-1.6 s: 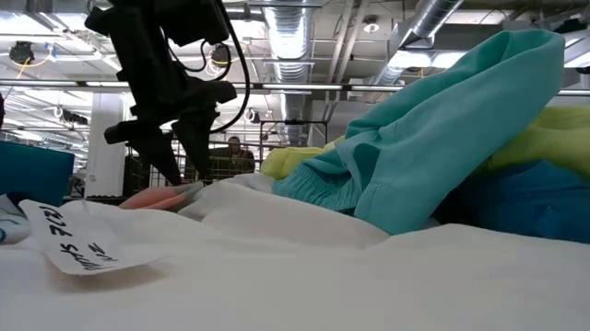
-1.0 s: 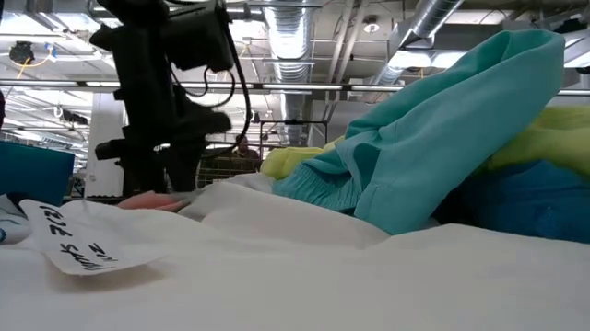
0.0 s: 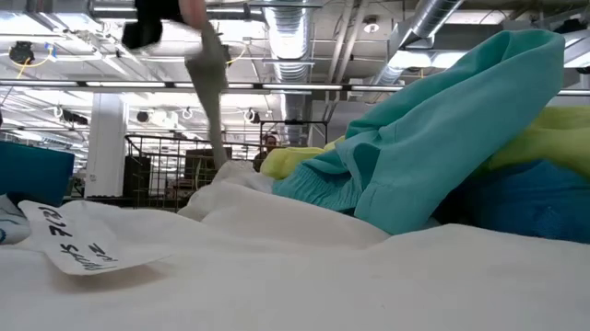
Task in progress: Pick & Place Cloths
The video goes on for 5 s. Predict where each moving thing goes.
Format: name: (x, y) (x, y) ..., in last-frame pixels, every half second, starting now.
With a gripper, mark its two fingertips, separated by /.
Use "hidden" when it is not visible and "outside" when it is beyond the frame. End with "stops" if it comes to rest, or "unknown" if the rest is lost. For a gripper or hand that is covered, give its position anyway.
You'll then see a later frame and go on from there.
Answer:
pink and grey sock: (206, 64) (145, 98) (83, 132) (46, 152) hidden hidden hidden hidden hidden hidden hidden
robot's left gripper: (213, 32)/(213, 32) outside outside outside outside outside outside outside outside (118, 28)/outside (46, 112)/outside

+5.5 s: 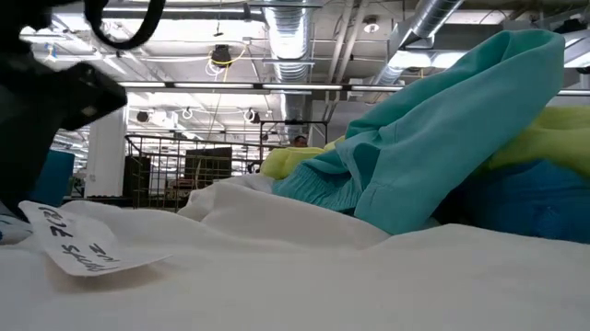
grey and blue sock: (11, 221) (17, 219) (46, 175) hidden hidden hidden hidden hidden hidden hidden hidden
robot's left gripper: (8, 198)/outside outside (101, 57)/(100, 57) outside outside outside outside outside outside outside (295, 84)/(308, 63)

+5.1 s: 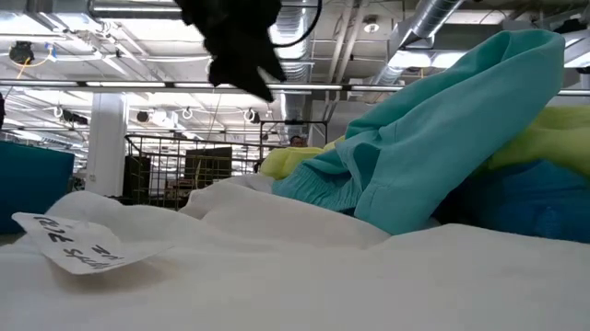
teal shorts with white lining: (415, 143) (415, 143) (415, 143) (396, 134) (377, 124) (308, 109) (210, 73) (191, 48) (195, 77) (211, 108) (214, 118)
yellow-green garment: (452, 152) (452, 152) (452, 152) (452, 142) (452, 133) (438, 129) (422, 147) (430, 167) stops
robot's left gripper: (274, 101)/(284, 85) (232, 160)/(233, 156) (239, 181)/(241, 176) (240, 229)/(242, 232) (242, 161)/(242, 161) outside outside outside outside outside (228, 26)/(228, 26)

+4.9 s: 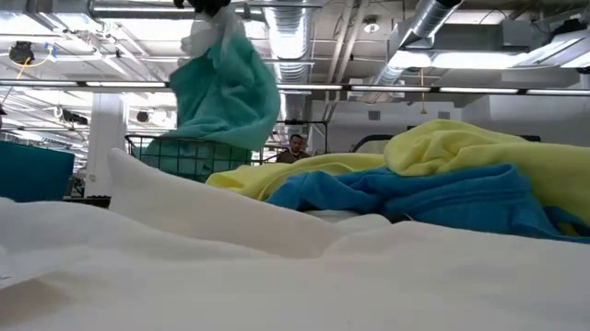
teal shorts with white lining: (216, 115) (205, 131) (204, 141) (206, 150) (205, 162) (206, 159) (206, 159) (205, 165) stops
robot's left gripper: (231, 22)/(231, 22) (212, 60)/(212, 60) (244, 61)/(244, 61) (225, 103)/(225, 103) (206, 155)/(206, 155) (224, 113)/(232, 103) (216, 93)/(225, 86) (221, 171)/(226, 170) (225, 162)/(225, 162) (216, 68)/(221, 63) outside
robot's right gripper: outside outside outside outside outside outside outside outside outside/(392, 4) outside/(390, 2) (400, 42)/(406, 77)

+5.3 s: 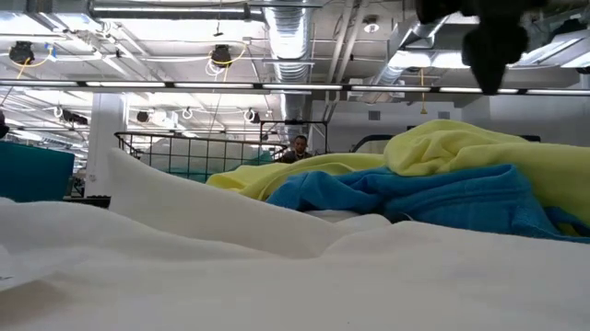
yellow-green garment: (430, 167) (430, 167) (430, 168) (405, 148) (343, 94) (372, 82) (402, 71) (421, 79) (424, 114) (422, 140) (410, 153)
robot's right gripper: (489, 84)/(483, 112) (485, 141)/(468, 144) (472, 197)/(449, 189) (438, 179)/(437, 179) (378, 17)/(378, 18) outside outside outside (455, 40)/(455, 40) (419, 149)/(419, 149) (412, 162)/(412, 161)

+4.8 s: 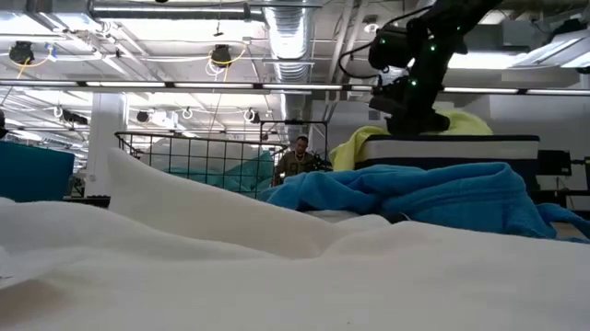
yellow-green garment: (417, 147) (400, 161) (402, 161) (403, 161) (404, 161) (391, 160) stops
robot's left gripper: outside outside outside outside outside outside (242, 14)/outside (298, 75)/(305, 63) (321, 130)/(336, 128) (320, 156)/(337, 160) (325, 159)/(335, 161)
robot's right gripper: (395, 166)/(395, 166) (434, 194)/(436, 193) (423, 192)/(435, 189) (434, 113)/(451, 111) (473, 172)/(475, 171) (451, 208)/(452, 207) (430, 134)/(443, 134) (428, 94)/(446, 100) (425, 90)/(443, 97) stops

